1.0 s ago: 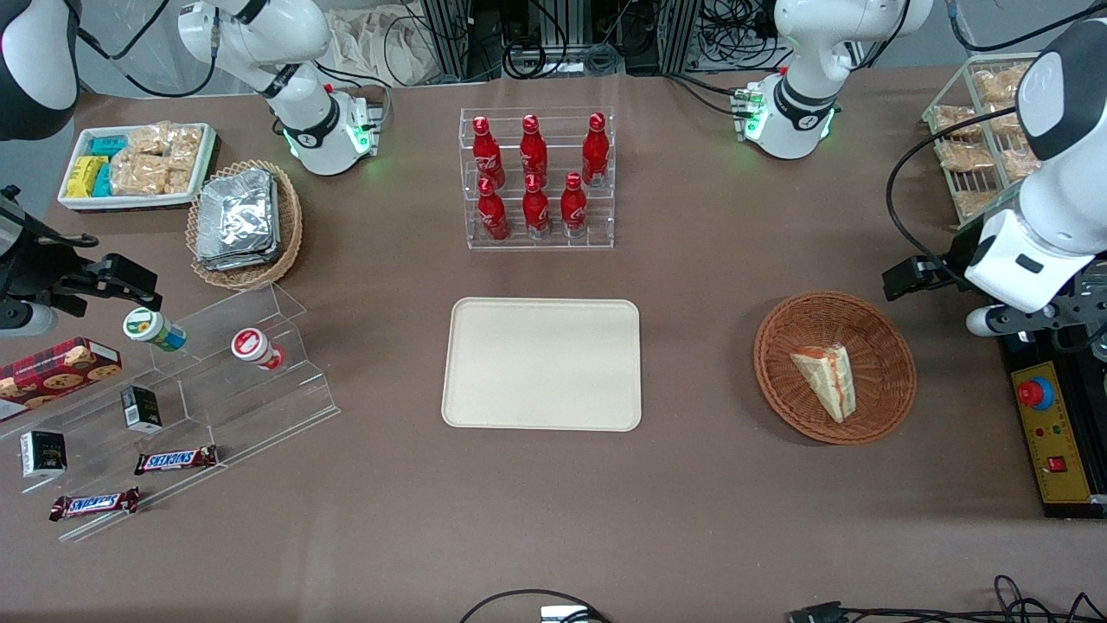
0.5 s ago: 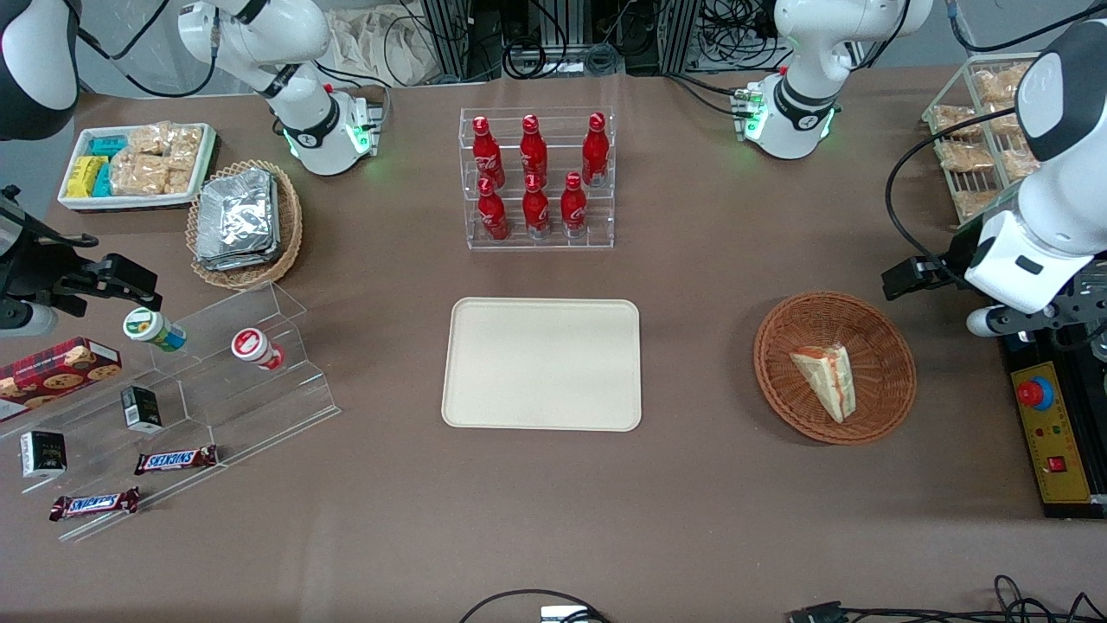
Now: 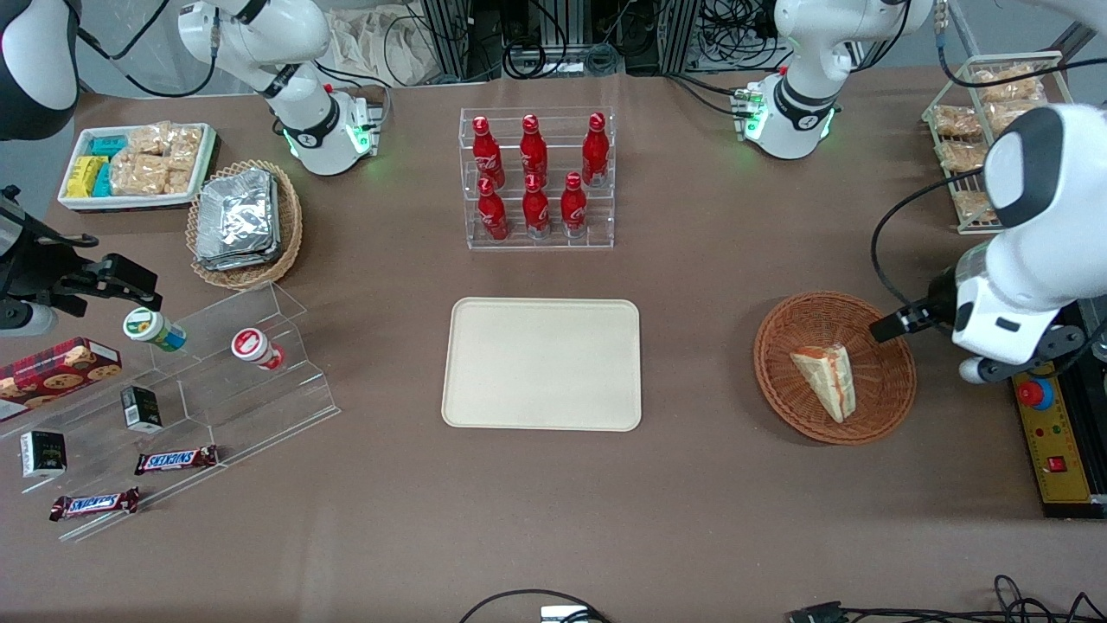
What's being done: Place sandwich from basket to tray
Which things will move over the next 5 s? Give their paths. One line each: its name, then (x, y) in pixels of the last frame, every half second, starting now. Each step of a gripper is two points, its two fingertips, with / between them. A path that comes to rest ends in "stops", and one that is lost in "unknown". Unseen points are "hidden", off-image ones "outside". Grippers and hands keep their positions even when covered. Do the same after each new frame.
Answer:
wrapped triangular sandwich: (827, 379) (827, 379) (827, 379) (826, 381) (831, 382) (844, 382) (835, 374) (811, 359) (796, 350) hidden hidden
gripper: (878, 332)/(933, 309) (841, 366)/(884, 339) (817, 385)/(854, 358) (808, 386)/(839, 363) (816, 378)/(829, 369) (831, 380)/(839, 375) (873, 347)/(882, 341) (869, 330)/(880, 325) (739, 337)/(750, 335) (641, 353)/(651, 351) (610, 361)/(619, 360)

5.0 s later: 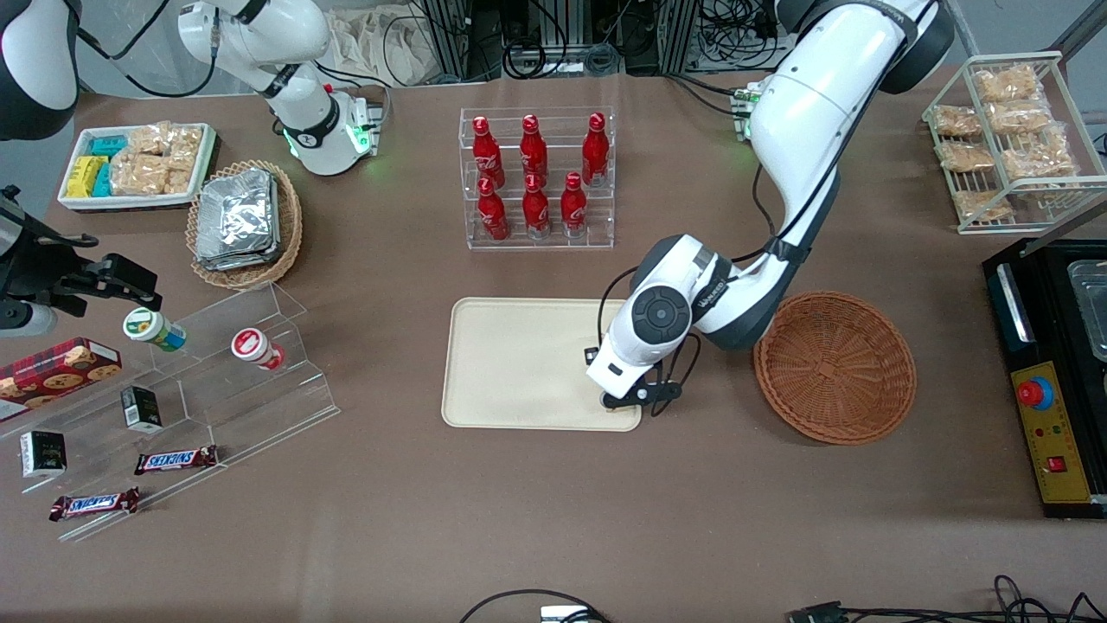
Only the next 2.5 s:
gripper: (612, 361)/(621, 359) (601, 358)/(614, 357) (587, 361)/(630, 355) (609, 353)/(659, 346) (685, 307)/(739, 302) (774, 284)/(833, 278)

